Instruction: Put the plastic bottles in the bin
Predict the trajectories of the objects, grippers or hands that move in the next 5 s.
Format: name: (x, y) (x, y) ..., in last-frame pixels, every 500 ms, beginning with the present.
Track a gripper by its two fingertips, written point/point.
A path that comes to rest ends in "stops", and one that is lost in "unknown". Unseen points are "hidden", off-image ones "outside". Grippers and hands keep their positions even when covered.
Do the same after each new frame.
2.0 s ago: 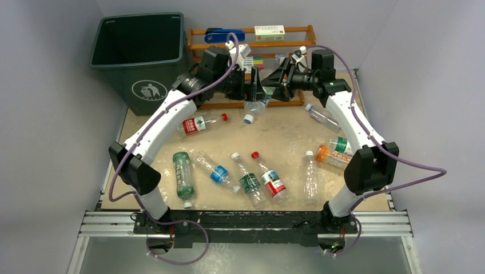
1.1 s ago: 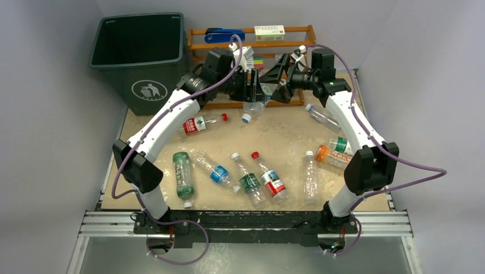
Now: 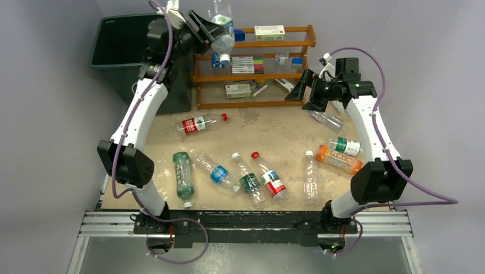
clear bottle with pale blue label and white cap: (222, 30) (194, 31) (166, 31) (138, 32) (139, 36) (148, 47) (162, 59) hidden hidden hidden hidden
red-capped bottle with red and white label: (270, 177) (270, 177) (270, 177) (270, 177) (270, 177) (270, 177) (270, 177) (270, 178) (268, 172) (269, 150) (270, 135)
robot's left gripper: (220, 36)/(226, 28) (172, 19)/(176, 8) (141, 19)/(147, 8) (132, 34)/(143, 25) (129, 40)/(142, 32) (128, 44)/(144, 32) (138, 43)/(152, 28) (171, 51)/(186, 38) (186, 62)/(200, 50) (201, 63)/(211, 49) (233, 64)/(240, 52)
robot's right gripper: (286, 99)/(301, 107) (265, 123)/(280, 126) (259, 135)/(275, 135) (257, 143)/(273, 142) (253, 154)/(269, 151) (254, 158)/(270, 154) (252, 161)/(266, 157) (253, 158)/(262, 156) (251, 150)/(257, 149) (249, 128)/(255, 126) (266, 103)/(272, 104)

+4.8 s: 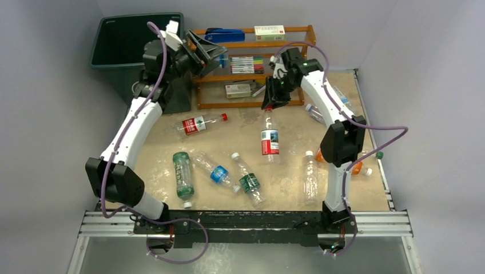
red-capped bottle with red and white label: (270, 136) (269, 132) (266, 128) (262, 123) (260, 115) (259, 107) (254, 94) (219, 59) (185, 25) (163, 22) (150, 30)
robot's left gripper: (219, 62)/(226, 49) (245, 81)/(258, 76) (249, 103)/(266, 104) (251, 107)/(269, 108) (253, 113)/(271, 116) (258, 114)/(271, 116) (256, 96)/(267, 95) (234, 48)/(241, 40) (189, 11)/outside (158, 9)/outside (142, 28)/(153, 19)
robot's right gripper: (262, 108)/(269, 109) (264, 102)/(269, 103) (262, 97)/(267, 99) (260, 89)/(264, 92) (266, 84)/(269, 88) (270, 80)/(273, 88) (283, 76)/(288, 90) (285, 82)/(291, 96) (283, 94)/(291, 106) (258, 118)/(273, 122) (251, 137)/(267, 136)

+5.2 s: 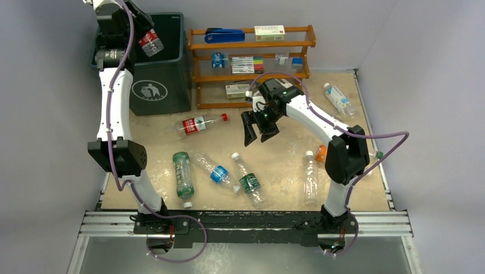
clear bottle with dark green label and white cap: (249, 180) (249, 180) (249, 180) (249, 180) (249, 180) (252, 167) (262, 134) (263, 112) (260, 97) (258, 91) (258, 89)
robot's left gripper: (136, 26)/(148, 17) (137, 41)/(149, 31) (127, 46)/(142, 31) (145, 51)/(156, 33) (184, 75)/(195, 59) (187, 77)/(198, 61) (194, 80)/(205, 65) (213, 89)/(226, 75) (229, 98)/(243, 87) (241, 100)/(255, 91) (250, 102)/(263, 96)
robot's right gripper: (245, 145)/(260, 141) (237, 163)/(252, 157) (237, 165)/(252, 159) (235, 171)/(249, 164) (236, 171)/(245, 166) (233, 163)/(241, 158) (249, 122)/(258, 122) (265, 95)/(270, 100) (263, 82)/(267, 87) (262, 71)/(266, 77) (262, 69)/(265, 75)

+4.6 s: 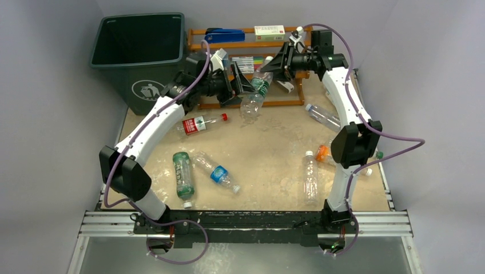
clear bottle with dark green label and white cap: (258, 89) (258, 89) (258, 81) (246, 52) (206, 18) (169, 9) (145, 19) (140, 32) (139, 36) hidden hidden
robot's left gripper: (244, 101)/(257, 92) (251, 102)/(261, 98) (254, 100)/(263, 95) (244, 71)/(250, 63) (210, 32)/(211, 22) (163, 11)/outside (147, 42)/(157, 32) (143, 50)/(154, 41) (142, 54)/(152, 44) (139, 54)/(153, 40) (133, 47)/(146, 29)
robot's right gripper: (262, 71)/(266, 77) (261, 70)/(265, 76) (260, 68)/(267, 80) (267, 61)/(275, 71) (266, 70)/(275, 79) (264, 78)/(274, 87) (246, 89)/(259, 97) (230, 99)/(240, 107) (220, 97)/(230, 104) stops

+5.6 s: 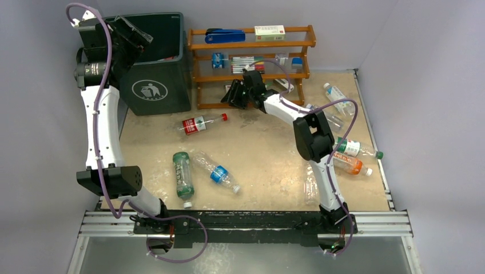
red-capped bottle with red and light blue label: (200, 124) (200, 124) (196, 129) (190, 137) (188, 140) (188, 139) (188, 139) (187, 140) (186, 141) (202, 114) (214, 86)
robot's left gripper: (136, 55)/(150, 37) (137, 59)/(151, 41) (138, 61)/(152, 44) (139, 66)/(153, 49) (141, 85)/(156, 68) (143, 90)/(158, 74) (143, 92)/(158, 76) (144, 93)/(159, 77) (145, 93)/(161, 77) (159, 86)/(169, 66) (176, 71)/(177, 49)
robot's right gripper: (222, 102)/(229, 105) (220, 102)/(224, 104) (214, 112)/(220, 114) (217, 122)/(224, 125) (210, 129)/(222, 128) (198, 139)/(210, 133) (189, 147)/(201, 138) (189, 155)/(201, 145) (194, 151)/(202, 145) (203, 121)/(212, 115) (227, 104)/(237, 98)

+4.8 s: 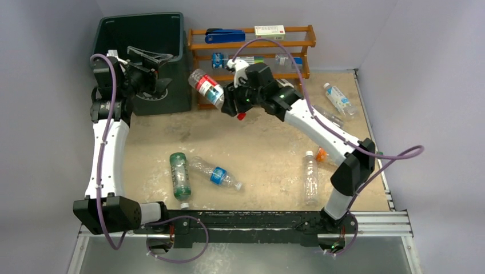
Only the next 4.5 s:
red-capped bottle with red and light blue label: (214, 93) (211, 74) (211, 70) (212, 65) (202, 53) (172, 35) (144, 25) (146, 44) (154, 60) (162, 58)
robot's left gripper: (171, 78)/(171, 56) (185, 68)/(192, 48) (187, 68)/(199, 51) (194, 57)/(201, 49) (187, 39)/(196, 32) (149, 21)/(159, 13) (115, 12)/(124, 2) (120, 34)/(129, 23) (128, 45)/(139, 28) (140, 42)/(148, 21)
robot's right gripper: (223, 109)/(232, 104) (218, 90)/(228, 84) (215, 88)/(225, 82) (215, 85)/(225, 78) (224, 91)/(242, 80) (233, 119)/(251, 109) (235, 133)/(252, 124) (235, 151)/(249, 140) (232, 168)/(245, 154) (226, 178)/(237, 164)

